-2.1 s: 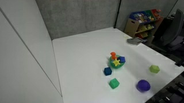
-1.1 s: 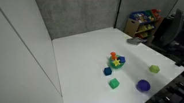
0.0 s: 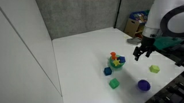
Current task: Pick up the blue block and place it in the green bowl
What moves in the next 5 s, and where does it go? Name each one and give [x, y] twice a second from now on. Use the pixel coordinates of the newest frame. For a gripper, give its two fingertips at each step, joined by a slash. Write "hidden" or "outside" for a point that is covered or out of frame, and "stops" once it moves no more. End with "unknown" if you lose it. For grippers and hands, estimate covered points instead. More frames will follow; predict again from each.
dark blue block: [108, 71] [108, 71] [108, 71] [108, 71] [108, 71] [107, 71] [106, 69] [105, 64] [105, 57] [109, 52] [112, 51]
gripper: [147, 57]/[137, 60] [134, 62]/[125, 65] [125, 65]/[116, 69] [118, 67]/[110, 70] [114, 67]/[106, 70] [112, 69]/[105, 71] [111, 69]/[106, 71] [108, 64]/[103, 65] [108, 56]/[103, 57] [112, 51]/[107, 52] [115, 51]/[110, 51]

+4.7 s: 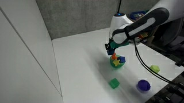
dark blue block: [111, 51] [113, 51] [115, 52] [118, 53] [118, 54] [118, 55] stops
gripper: [114, 51]/[109, 52] [116, 50]/[111, 51] [118, 50]/[113, 51] [121, 52]/[116, 53] [122, 52]/[117, 54] [124, 52]/[116, 55] [124, 51]/[116, 55] [124, 49]/[115, 52] [126, 47]/[117, 50] [129, 44]/[120, 47] [134, 41]/[125, 44]

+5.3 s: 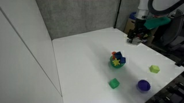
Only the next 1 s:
gripper: [141, 40]/[131, 43] [152, 34]/[142, 36] [168, 23]/[157, 27]

